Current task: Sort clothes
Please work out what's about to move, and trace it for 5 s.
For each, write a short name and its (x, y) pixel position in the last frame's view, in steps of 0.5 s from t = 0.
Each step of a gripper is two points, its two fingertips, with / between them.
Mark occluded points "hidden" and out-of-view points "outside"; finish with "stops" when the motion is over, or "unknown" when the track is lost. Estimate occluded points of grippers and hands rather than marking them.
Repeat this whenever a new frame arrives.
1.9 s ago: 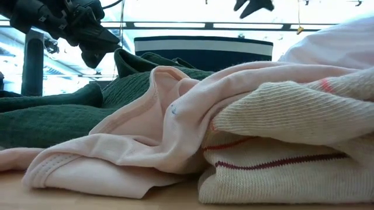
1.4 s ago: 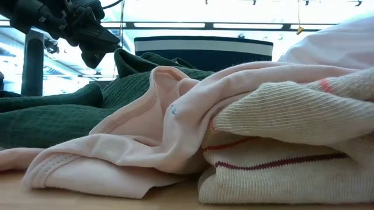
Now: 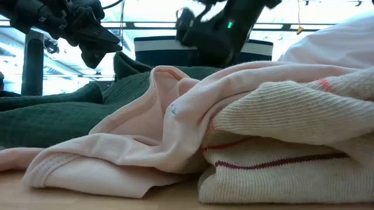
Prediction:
dark green garment: (112, 107) (135, 101) (170, 69) (214, 39) (214, 30) (202, 25) (212, 42) (209, 58) hidden hidden hidden
black pants with white tag: (18, 120) (18, 120) (22, 123) stops
robot's right gripper: (189, 102)/(195, 102) (211, 78)/(211, 78) outside outside outside outside (216, 15)/(216, 15) (195, 90)/(196, 90) (195, 100)/(202, 101) (204, 31)/(211, 37) outside

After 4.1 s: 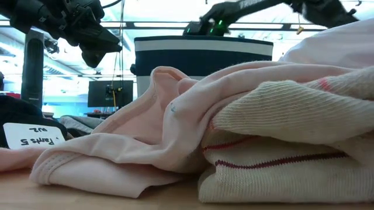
blue plaid garment: hidden hidden hidden hidden hidden hidden (199, 55) (220, 46) (204, 44) (195, 45) (190, 52)
robot's right gripper: (195, 88)/(203, 91) (208, 16)/(215, 22) outside (243, 34)/(247, 40) (221, 98)/(227, 97) (187, 137)/(192, 136) (199, 35)/(199, 36) outside outside outside (205, 14)/(205, 14)

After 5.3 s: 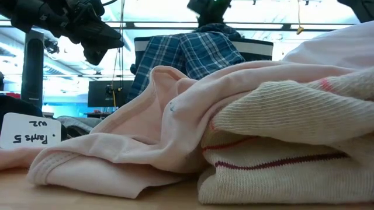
blue plaid garment: (188, 59) (181, 63) (178, 59) (178, 59) (178, 59) (178, 59) (181, 59) (185, 59) (207, 57) (233, 56) (237, 56)
navy and white striped basket: (203, 85) (203, 85) (203, 85) (203, 85) (203, 85) (203, 85) (203, 85) (203, 85) (215, 84) (235, 83) (240, 82)
robot's left gripper: (123, 44)/(120, 37) (123, 44)/(120, 37) (123, 44)/(120, 37) (123, 44)/(120, 37) (124, 41)/(121, 33) (131, 16)/(128, 7) (128, 53)/(128, 48) (142, 76)/(143, 74) (178, 73)/(179, 69) (205, 51)/(205, 51) (215, 16)/(215, 16)
robot's right gripper: (199, 42)/(199, 43) (192, 91)/(200, 93) (193, 88)/(204, 92) (205, 15)/(214, 25) outside outside (298, 40)/(307, 47) (290, 64)/(300, 74) (287, 60)/(296, 71) stops

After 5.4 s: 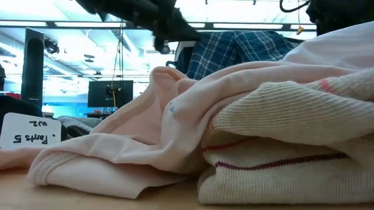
blue plaid garment: (238, 57) (238, 57) (238, 57) (234, 50) (229, 44) (227, 40) hidden hidden hidden hidden hidden
navy and white striped basket: (240, 83) (240, 83) (240, 83) (240, 83) (240, 83) (240, 83) (240, 83) (235, 83) (232, 83) stops
robot's left gripper: (200, 36)/(200, 36) (160, 62)/(160, 62) (152, 86)/(152, 86) (153, 89)/(153, 89) (153, 89)/(153, 89) (154, 90)/(154, 90) (154, 89)/(154, 89) (156, 87)/(156, 87) (157, 86)/(157, 86) (157, 80)/(157, 80) (147, 61)/(147, 61)
robot's right gripper: (301, 70)/(309, 78) (307, 93)/(317, 96) (296, 112)/(297, 112) (245, 67)/(245, 67) outside (225, 28)/(225, 28) (229, 73)/(229, 73) (193, 108)/(193, 108) (183, 80)/(183, 80) (216, 32)/(216, 32) outside

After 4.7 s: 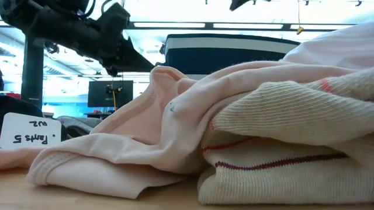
gray garment: (87, 127) (87, 127) (87, 127) (87, 127) (87, 127) (88, 124) (113, 82) (154, 15) (185, 31) hidden hidden
robot's left gripper: (156, 68)/(156, 68) (144, 55)/(144, 55) (139, 58)/(139, 57) (139, 66)/(141, 62) (113, 112)/(115, 111) (102, 133)/(102, 133) (123, 68)/(123, 68) outside (188, 9)/(188, 9) (198, 59)/(199, 58) (184, 42)/(186, 39)
robot's right gripper: (232, 7)/(232, 7) (271, 1)/(271, 1) (270, 52)/(270, 52) (269, 61)/(269, 62) (267, 59)/(267, 59) (266, 56)/(266, 56) stops

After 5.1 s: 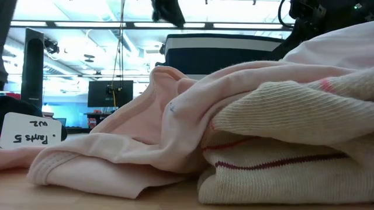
black pants with white tag: (23, 124) (23, 124) (23, 124) (23, 125) (25, 115) (54, 57) (141, 30) (181, 17) (217, 30) hidden hidden
robot's left gripper: (182, 29)/(184, 26) outside (89, 9)/(85, 1) (33, 92)/(27, 87) outside outside outside outside (214, 19)/(214, 18) (234, 88)/(235, 87) (229, 72)/(232, 67)
robot's right gripper: (265, 58)/(265, 58) (267, 62)/(267, 62) (267, 62)/(267, 62) (266, 60)/(267, 60) (266, 60)/(266, 61) (265, 60)/(265, 60) (261, 63)/(261, 64) (259, 66)/(259, 66) stops

